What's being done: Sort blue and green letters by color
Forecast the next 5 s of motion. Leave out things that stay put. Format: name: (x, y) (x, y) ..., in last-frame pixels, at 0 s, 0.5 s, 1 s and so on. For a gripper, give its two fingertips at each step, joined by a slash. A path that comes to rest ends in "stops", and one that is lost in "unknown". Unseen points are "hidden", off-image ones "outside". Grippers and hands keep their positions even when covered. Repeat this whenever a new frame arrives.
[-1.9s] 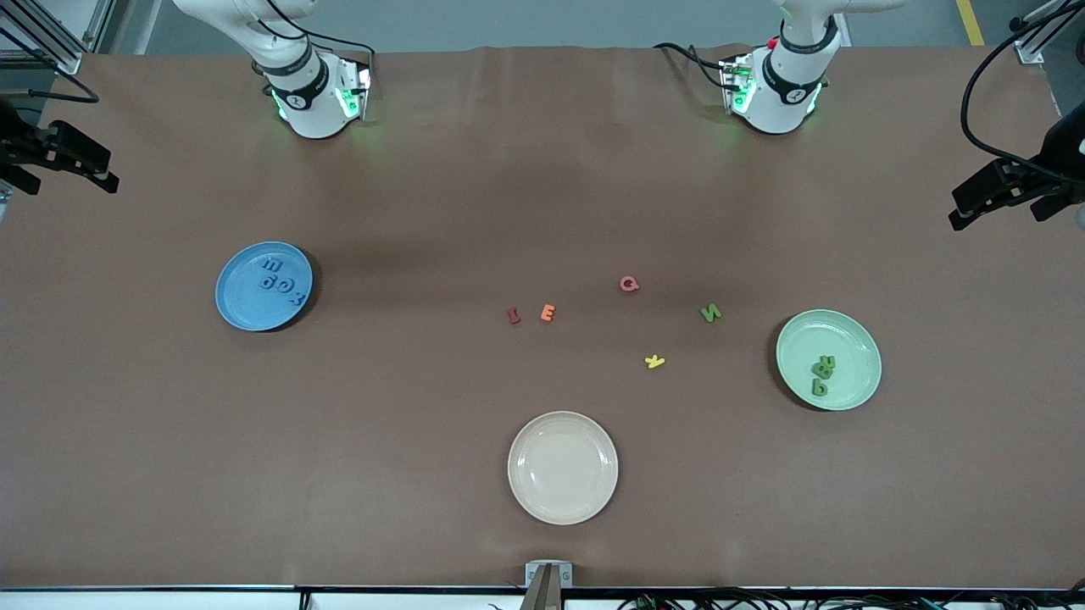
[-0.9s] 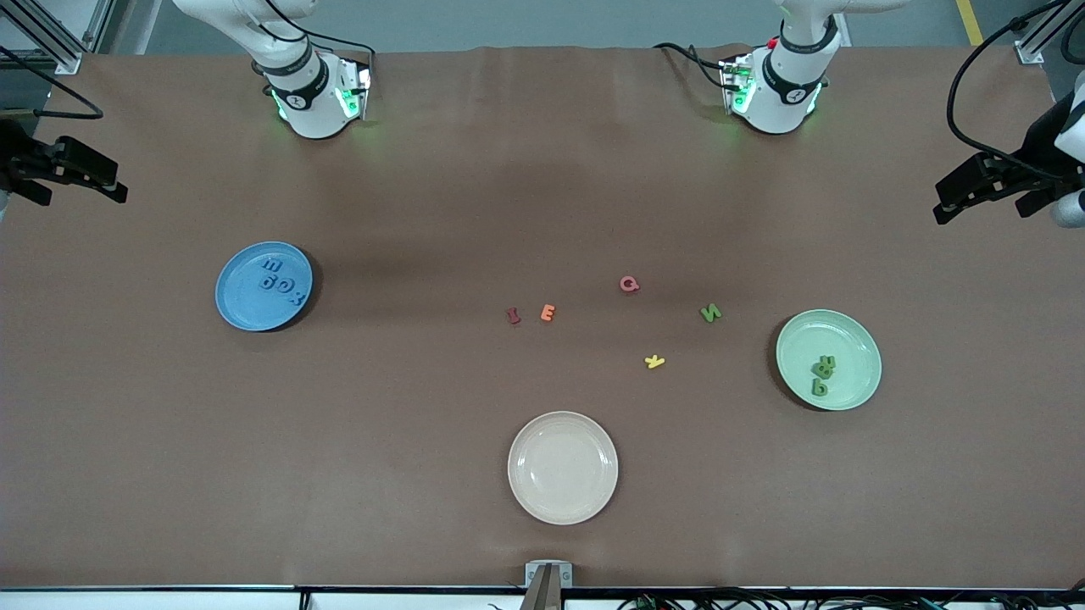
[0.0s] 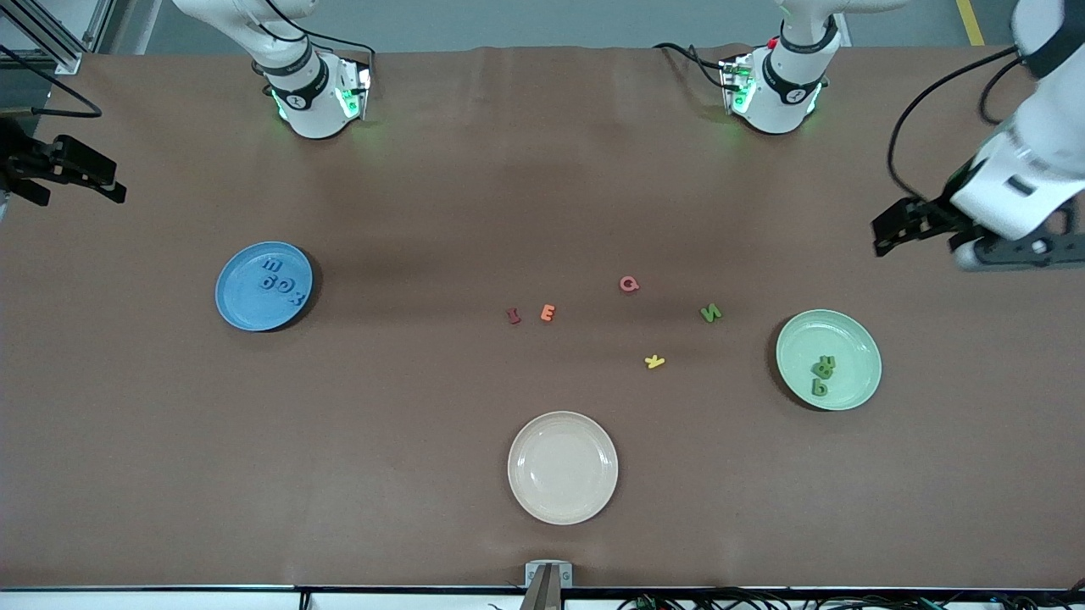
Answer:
robot's left gripper: (879, 252)/(948, 249) (769, 300)/(824, 294) (721, 320)/(765, 311) (695, 319)/(724, 306) (698, 317)/(724, 303) (698, 319)/(720, 306) (702, 318)/(716, 311) (719, 335)/(732, 327) (791, 355)/(806, 348) (830, 362)/(846, 357) (821, 368)/(837, 363)

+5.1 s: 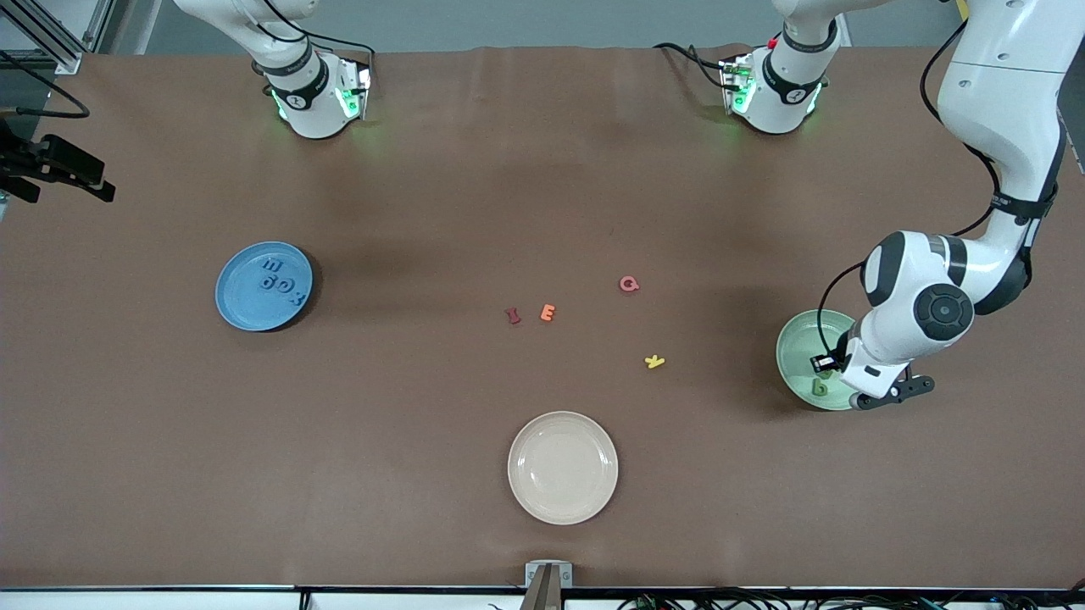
robot's left gripper: (822, 368)/(837, 363) (823, 370)/(838, 365) (817, 376)/(856, 364) (826, 378)/(873, 365) (883, 355)/(943, 341) (941, 296)/(1011, 279) (966, 236)/(1044, 228) (957, 225)/(1033, 218) (946, 224)/(1022, 219) (943, 231)/(1019, 226) (941, 234)/(1016, 229)

